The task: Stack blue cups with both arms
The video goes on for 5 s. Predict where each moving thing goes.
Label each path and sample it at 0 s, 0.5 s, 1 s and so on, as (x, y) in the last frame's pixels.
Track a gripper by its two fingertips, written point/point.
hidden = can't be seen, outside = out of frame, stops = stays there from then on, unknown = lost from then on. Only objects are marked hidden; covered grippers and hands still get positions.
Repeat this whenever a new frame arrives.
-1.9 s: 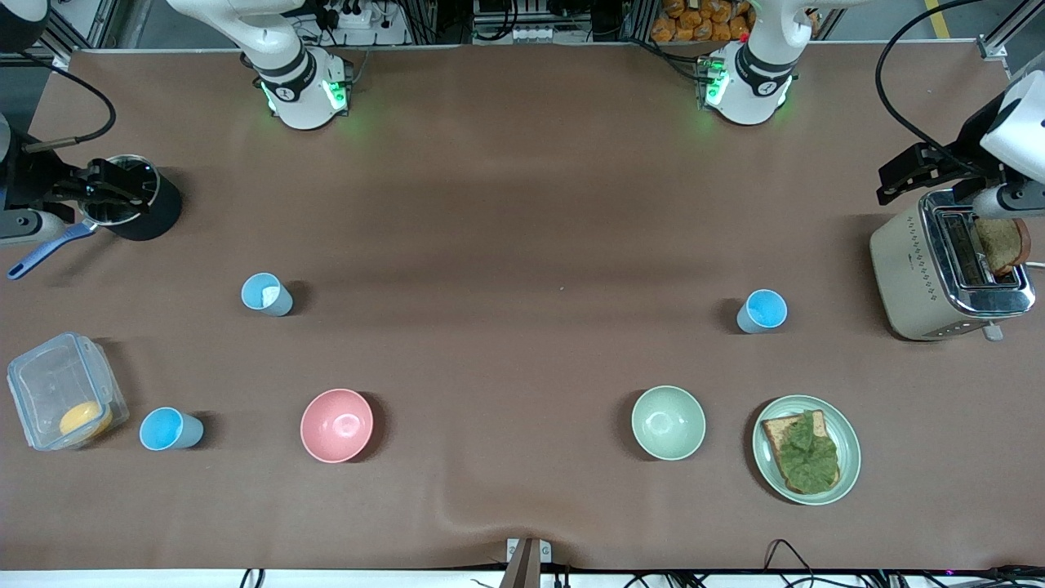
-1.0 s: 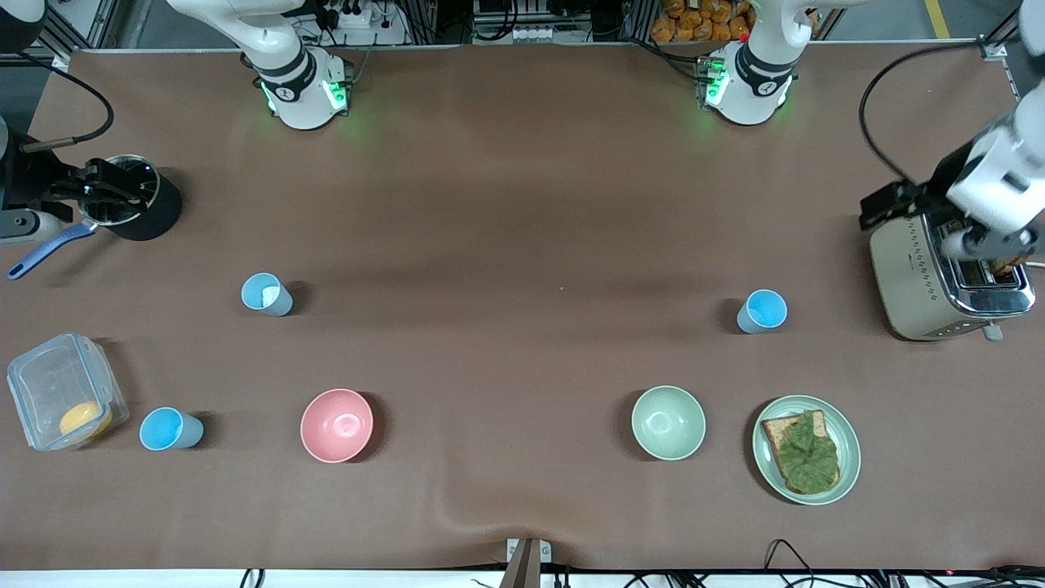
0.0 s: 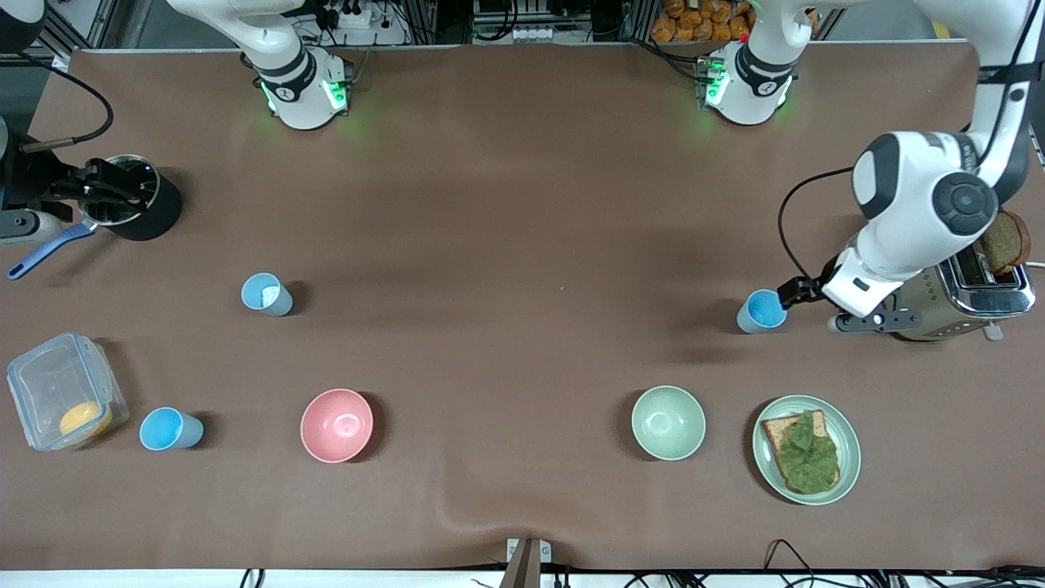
bright blue cup: (761, 310) (761, 310) (761, 310) (759, 314) (766, 310) (754, 302) (735, 301) (728, 301) (728, 300) (724, 299) (719, 299)
robot's left gripper: (785, 307)/(834, 304) (765, 312)/(810, 308) (772, 310)/(787, 309) (776, 314)/(778, 314) (784, 311)/(786, 311) (776, 304)/(778, 304) (753, 304)/(755, 304) (746, 303)/(748, 303) stops
robot's right gripper: (74, 215)/(142, 206) (73, 214)/(140, 206) (71, 214)/(138, 207) (71, 215)/(138, 207) (70, 215)/(138, 207) (70, 215)/(137, 208) (64, 216)/(132, 209) (65, 216)/(132, 209) (58, 215)/(126, 210) (63, 216)/(128, 211) (149, 266)/(204, 258)

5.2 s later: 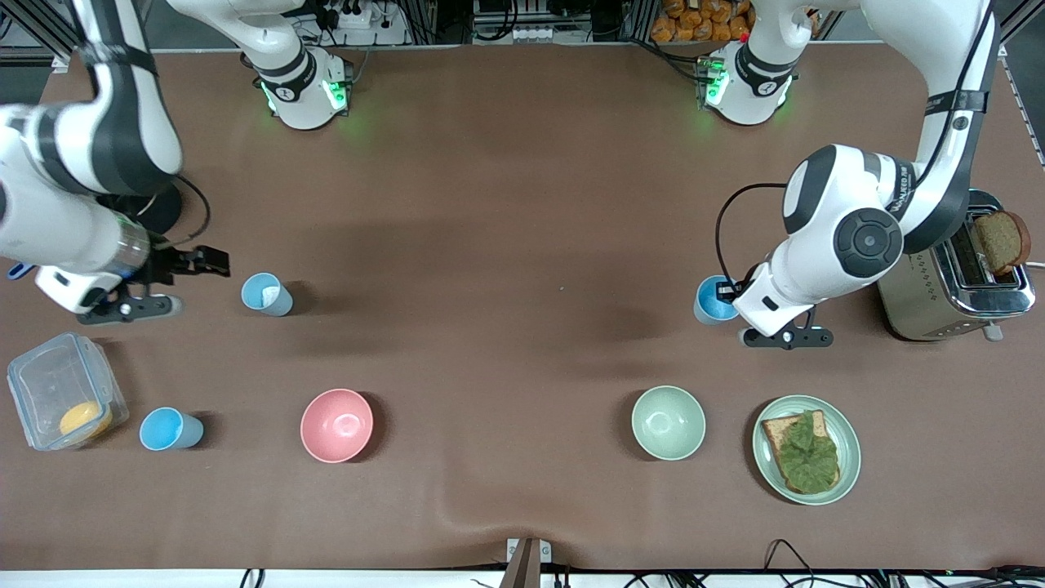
light blue cup: (266, 294) (266, 294) (266, 294) (266, 294) (267, 294) (276, 296) (316, 296) (422, 275) (490, 268) (506, 277) (508, 281)
bright blue cup: (717, 299) (714, 300) (710, 302) (709, 304) (707, 304) (701, 304) (702, 307) (702, 307) (702, 307) (698, 307) (689, 305)
robot's left gripper: (735, 303)/(737, 303) (732, 304)/(734, 304) (727, 306)/(729, 306) (726, 307)/(728, 307) (723, 307)/(726, 307) (718, 307)/(720, 307) (719, 310)/(722, 310) (720, 311)/(722, 311) (721, 311)/(723, 311) (718, 311)/(720, 311) (708, 310)/(710, 310)
robot's right gripper: (172, 278)/(224, 271) (192, 294)/(239, 288) (199, 299)/(243, 294) (210, 295)/(252, 289) (238, 295)/(255, 293) (246, 298)/(247, 298) (286, 300)/(287, 300) (407, 275)/(408, 275) (476, 263)/(477, 264) (492, 272)/(494, 273) (479, 270)/(509, 279)

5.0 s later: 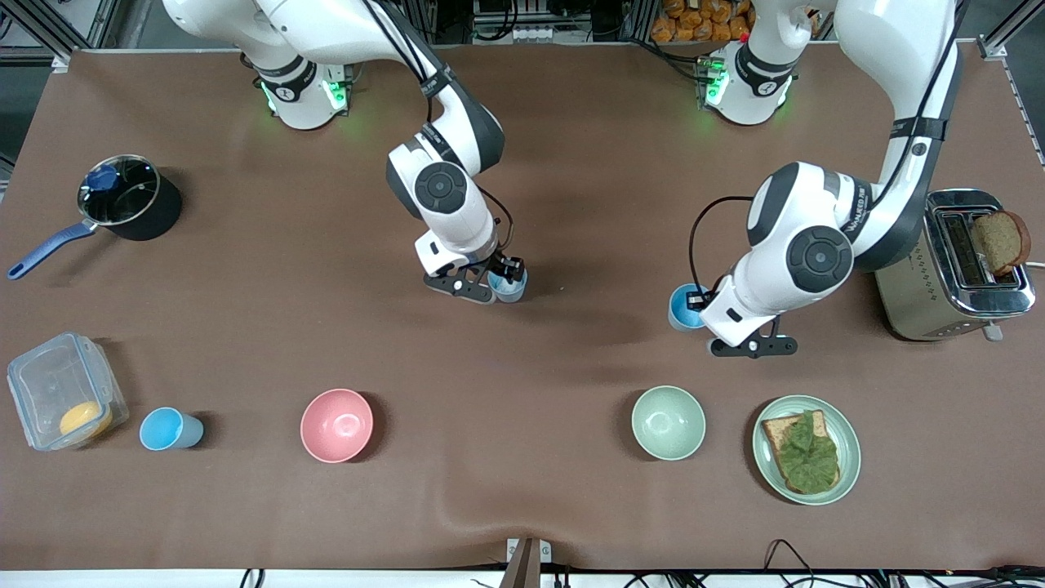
bright blue cup: (689, 305) (647, 299) (566, 266) (520, 265) (505, 270) stops
robot's left gripper: (707, 310)/(709, 310) (663, 301)/(665, 301) (581, 258)/(583, 258) (529, 252)/(531, 252) (518, 260)/(519, 259) (511, 270)/(531, 266) (570, 302)/(618, 286) (690, 296)/(748, 281) (806, 261)/(874, 252) (859, 234)/(930, 230) (858, 224)/(929, 223)
robot's right gripper: (477, 270)/(509, 279) (406, 285)/(451, 295) (286, 314)/(336, 316) (182, 300)/(239, 302) (108, 280)/(171, 285) (105, 278)/(170, 282) (96, 246)/(161, 249) (108, 231)/(172, 233) (92, 208)/(154, 213) (55, 189)/(119, 193) (47, 191)/(112, 195)

